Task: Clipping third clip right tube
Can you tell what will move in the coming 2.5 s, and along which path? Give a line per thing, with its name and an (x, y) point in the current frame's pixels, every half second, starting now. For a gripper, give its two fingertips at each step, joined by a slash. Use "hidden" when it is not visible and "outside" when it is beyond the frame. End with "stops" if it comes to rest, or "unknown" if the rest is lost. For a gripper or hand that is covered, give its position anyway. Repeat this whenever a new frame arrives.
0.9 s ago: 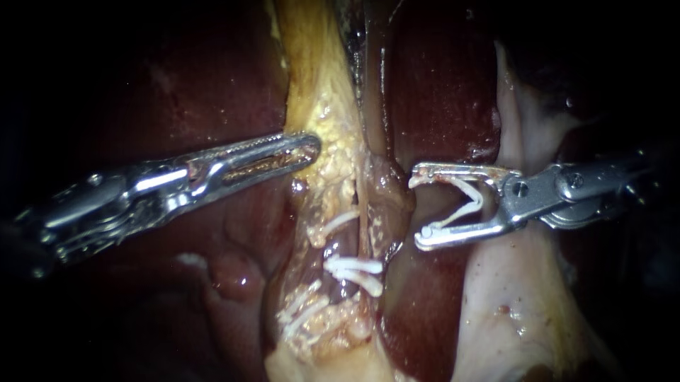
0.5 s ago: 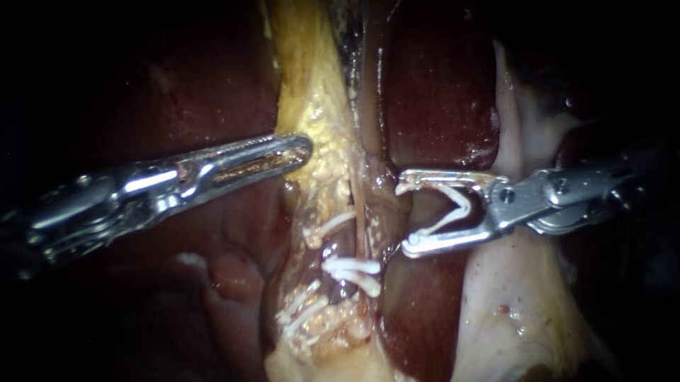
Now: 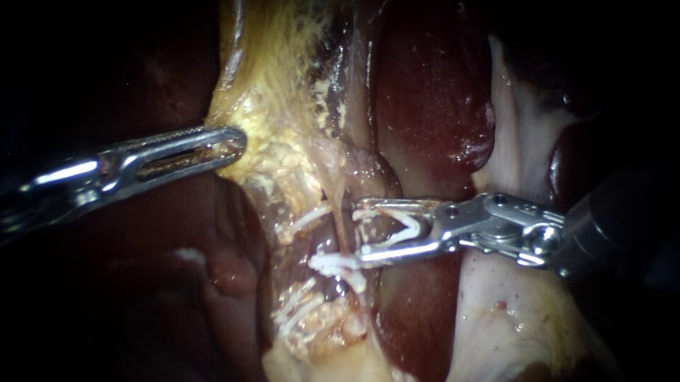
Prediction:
white surgical clip: (390, 230) (345, 243) (329, 245) (330, 222) (334, 210) (336, 209)
left gripper: (242, 136)/(243, 147) (234, 138)/(235, 150) (229, 132)/(230, 144) stops
right gripper: (356, 205)/(358, 258) (314, 223)/(317, 273) (292, 227)/(300, 270) (290, 210)/(296, 241) (295, 204)/(299, 221) (299, 207)/(301, 215)

